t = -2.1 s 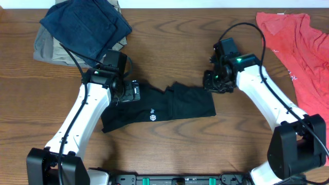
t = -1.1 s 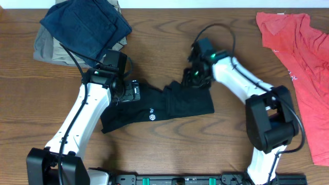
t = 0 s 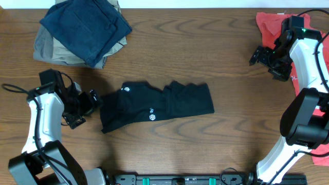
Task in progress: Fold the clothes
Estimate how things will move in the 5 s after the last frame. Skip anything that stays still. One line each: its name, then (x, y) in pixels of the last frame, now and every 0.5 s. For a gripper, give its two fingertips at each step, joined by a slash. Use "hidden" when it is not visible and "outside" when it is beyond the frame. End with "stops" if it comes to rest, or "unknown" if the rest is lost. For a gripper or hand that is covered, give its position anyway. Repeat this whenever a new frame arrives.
black garment with white logos: (156, 104) (156, 104) (157, 104) (158, 103) (160, 102) (160, 102) (152, 101) (144, 101) (139, 101) stops
robot's left gripper: (86, 112)/(105, 98) (98, 112)/(114, 100) (111, 108)/(122, 96) (112, 106)/(122, 95) (116, 105)/(125, 97) (121, 106)/(123, 105) (119, 106)/(119, 105) (100, 96)/(101, 96) (96, 94)/(97, 94) (94, 94)/(96, 93) (76, 102)/(95, 89)

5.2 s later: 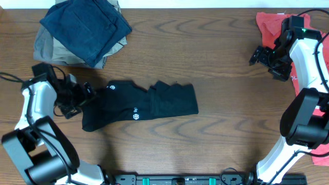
black garment with white logos: (139, 103) (139, 103) (138, 103) (135, 101) (132, 100) (129, 98) (132, 96) (144, 97) (154, 99) (159, 101) (160, 102)
robot's left gripper: (82, 103)/(100, 90) (93, 108)/(110, 97) (91, 107)/(106, 97) (102, 103)/(108, 101) (105, 104)/(106, 103) (95, 91)/(95, 91) (98, 84)/(99, 84) (135, 84)/(136, 84) (165, 89)/(165, 89) (176, 95)/(180, 95) (175, 99)/(184, 100)

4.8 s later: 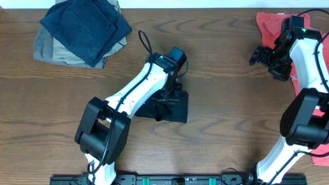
black garment with white logos: (159, 102) (160, 102) (166, 103) (164, 103) (165, 102) stops
robot's left gripper: (173, 100)/(179, 101) (179, 99)/(189, 99) (205, 109)/(213, 111) (166, 85)/(174, 85) (183, 94)/(191, 95) (183, 96)/(191, 97) (176, 99)/(185, 100) (178, 105)/(185, 106) (182, 106)/(190, 107) (142, 78)/(164, 75) (133, 89)/(149, 84)

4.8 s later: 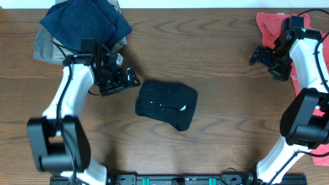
black garment with white logos: (167, 104) (167, 104) (172, 105) (172, 104) (155, 77) (141, 52) (127, 33) (111, 25) (95, 16) (84, 24) (81, 27)
robot's left gripper: (123, 83)/(143, 79) (141, 94)/(153, 88) (153, 93)/(164, 91) (161, 94)/(162, 94) (142, 62)/(144, 63) (127, 39)/(129, 39) (121, 14)/(123, 14) (92, 9)/(94, 8) (75, 13)/(77, 12) (65, 17)/(66, 15) (58, 35)/(70, 26)

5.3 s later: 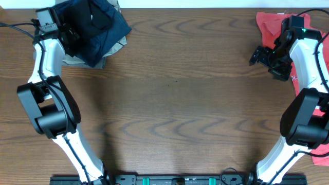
robot's left gripper: (51, 39)/(69, 27) (35, 8)/outside (68, 18)/(81, 13) (69, 12)/(85, 9) (76, 1)/outside (89, 18)/(104, 17) outside (52, 33)/(71, 29) (46, 13)/(67, 7) outside (79, 17)/(98, 13)

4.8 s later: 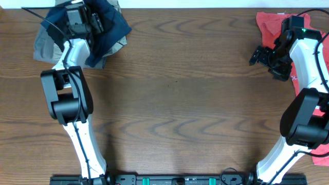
robot's left gripper: (80, 17)/(97, 13) (68, 13)/(93, 7) (75, 48)/(102, 40) (91, 101)/(118, 97) (91, 110)/(119, 105) (96, 107)/(123, 105) (102, 105)/(127, 107) (92, 101)/(119, 102) (87, 100)/(116, 100) stops

